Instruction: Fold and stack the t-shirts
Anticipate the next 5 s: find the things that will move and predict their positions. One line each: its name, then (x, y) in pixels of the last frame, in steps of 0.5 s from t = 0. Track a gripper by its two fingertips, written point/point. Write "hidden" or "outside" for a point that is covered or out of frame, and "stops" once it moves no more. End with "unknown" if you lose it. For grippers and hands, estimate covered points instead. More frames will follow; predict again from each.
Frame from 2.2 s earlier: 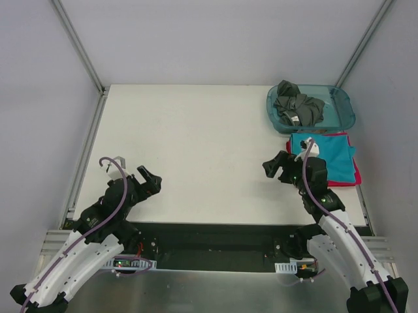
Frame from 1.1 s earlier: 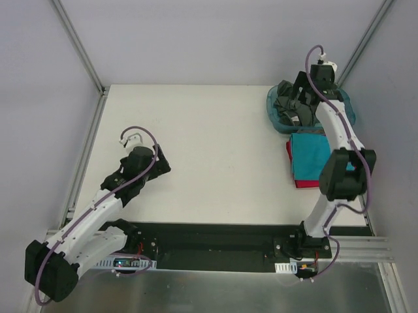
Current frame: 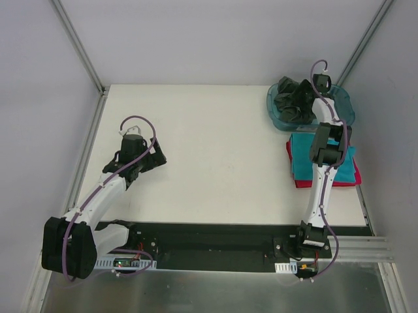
dark grey t-shirt: (295, 103) (291, 102) (271, 99) (251, 95) (207, 138) (213, 167) (216, 167) (216, 167) (214, 167) (210, 168) (210, 168)
robot's left gripper: (144, 165)/(164, 157) (145, 164)/(165, 156) (149, 164)/(168, 156) (150, 172)/(167, 165) (150, 180)/(165, 171) (150, 188)/(166, 177) (165, 190)/(175, 182) (175, 190)/(179, 187) (176, 182)/(176, 182) (168, 179)/(168, 179) (167, 180)/(167, 180)
robot's right gripper: (289, 99)/(298, 107) (290, 107)/(290, 107) (290, 93)/(290, 93) (263, 56)/(263, 56) (218, 73)/(218, 73) (248, 156)/(271, 157) (255, 162)/(277, 166) (254, 162)/(276, 166) (248, 174)/(270, 173) (238, 179)/(253, 178) (240, 179)/(245, 179)

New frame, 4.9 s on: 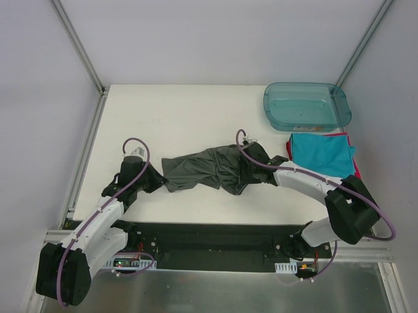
dark grey t-shirt: (210, 168) (209, 168) (222, 158) (226, 160) (221, 174) (219, 183) (218, 188) (218, 188) (220, 188) (221, 188) (221, 176)
robot's left gripper: (167, 180)/(167, 180) (160, 168)/(161, 168) (135, 139)/(135, 139) (109, 142)/(109, 142) (137, 153)/(137, 153) (148, 178)/(149, 178) (150, 179)/(150, 179) (150, 179)/(150, 179) (150, 179)/(150, 179) (149, 178)/(149, 178) (145, 158)/(145, 158)
robot's right gripper: (239, 180)/(246, 180) (257, 163)/(257, 163) (295, 124)/(295, 124) (336, 119)/(336, 119) (296, 136)/(296, 136) (253, 154)/(272, 152) (220, 166)/(235, 162) (233, 167)/(239, 164) (241, 167)/(248, 165) (246, 171)/(246, 171) (280, 136)/(280, 136)

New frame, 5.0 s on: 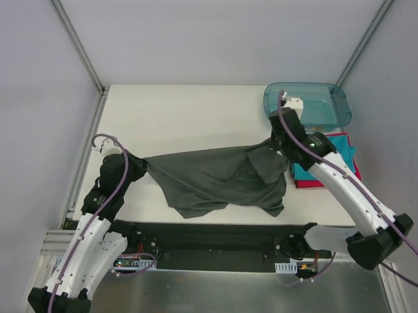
dark grey t-shirt: (220, 178) (233, 146) (221, 168) (219, 167) (221, 177) (219, 177) (222, 170) (223, 169) (223, 168) (227, 170) (227, 170)
robot's left gripper: (146, 160)/(146, 160) (119, 129)/(120, 129) (99, 123)/(99, 123) (139, 124)/(155, 117) (142, 154)/(163, 145) (150, 194)/(167, 183) (164, 200)/(175, 194) (177, 196)/(182, 194) (180, 191)/(180, 191) (148, 186)/(148, 186) (144, 179)/(144, 179)
robot's right gripper: (278, 138)/(278, 138) (323, 110)/(323, 110) (328, 119)/(328, 119) (265, 108)/(273, 107) (253, 142)/(276, 139) (229, 190)/(249, 187) (238, 161)/(256, 166) (238, 161)/(256, 167) (239, 161)/(257, 167) (247, 160)/(265, 167) (248, 166)/(269, 168)

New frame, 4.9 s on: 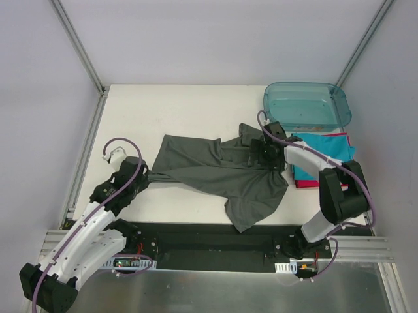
dark grey t-shirt: (227, 170) (226, 171) (225, 169) (225, 161) (225, 151) (222, 148) (221, 159) (222, 176) (221, 185) stops
robot's left gripper: (143, 179)/(144, 179) (147, 179)/(147, 179) (148, 181)/(148, 180) (144, 173)/(144, 173) (141, 149)/(141, 149) (124, 135)/(124, 135) (147, 150)/(147, 150) (166, 188)/(166, 188) (165, 213)/(174, 206) (161, 195)/(175, 188) (167, 192)/(175, 188)
robot's right gripper: (249, 165)/(269, 168) (229, 212)/(247, 202) (245, 220)/(248, 218) (278, 152)/(278, 152) (289, 127)/(289, 127) (309, 116)/(309, 116) (292, 126)/(292, 126) (280, 164)/(280, 164) (282, 194)/(282, 194) stops

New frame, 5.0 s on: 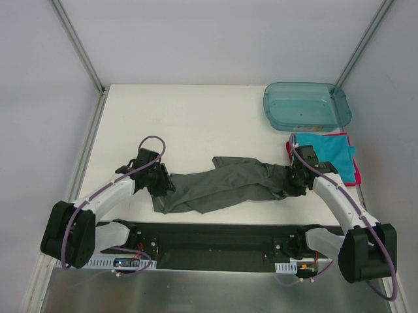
dark grey t-shirt: (220, 185) (220, 185) (220, 183) (220, 183) (217, 168) (212, 146) (208, 139) (204, 132) (201, 145) (199, 155) (200, 155)
robot's left gripper: (167, 192)/(175, 188) (174, 187)/(174, 187) (169, 167)/(169, 167) (155, 165)/(155, 165) (139, 139)/(140, 139) (108, 121)/(108, 121) (125, 72)/(125, 72) (105, 67)/(106, 67) (134, 186)/(139, 182) (126, 181)/(143, 165) (144, 177)/(162, 165)
robot's right gripper: (284, 194)/(284, 194) (284, 194)/(284, 194) (286, 179)/(286, 179) (297, 169)/(297, 169) (309, 137)/(309, 137) (339, 117)/(339, 117) (297, 68)/(297, 68) (298, 74)/(298, 74) (257, 191)/(261, 189) (251, 188)/(271, 185) (245, 182)/(265, 181)

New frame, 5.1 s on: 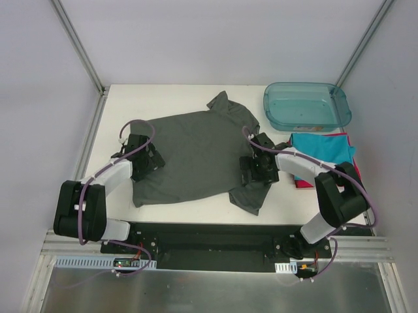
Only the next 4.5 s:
dark grey t-shirt: (201, 155) (205, 150) (206, 148) (206, 148) (206, 149) (206, 152) (205, 159) (205, 163) (206, 160) (206, 156)
robot's left gripper: (143, 176)/(161, 165) (143, 160)/(160, 148) (137, 165)/(154, 152) (141, 191)/(147, 186) (142, 187)/(142, 187) (137, 186)/(137, 186) (133, 190)/(133, 190) (130, 196)/(130, 196) (130, 190)/(130, 190) (132, 180)/(132, 180)
robot's right gripper: (244, 185)/(264, 184) (253, 176)/(273, 179) (244, 178)/(265, 174) (235, 203)/(255, 197) (242, 206)/(261, 201) (255, 216)/(256, 216) (259, 220)/(261, 219) (260, 222)/(262, 221) (259, 188)/(260, 187) (260, 165)/(261, 165)

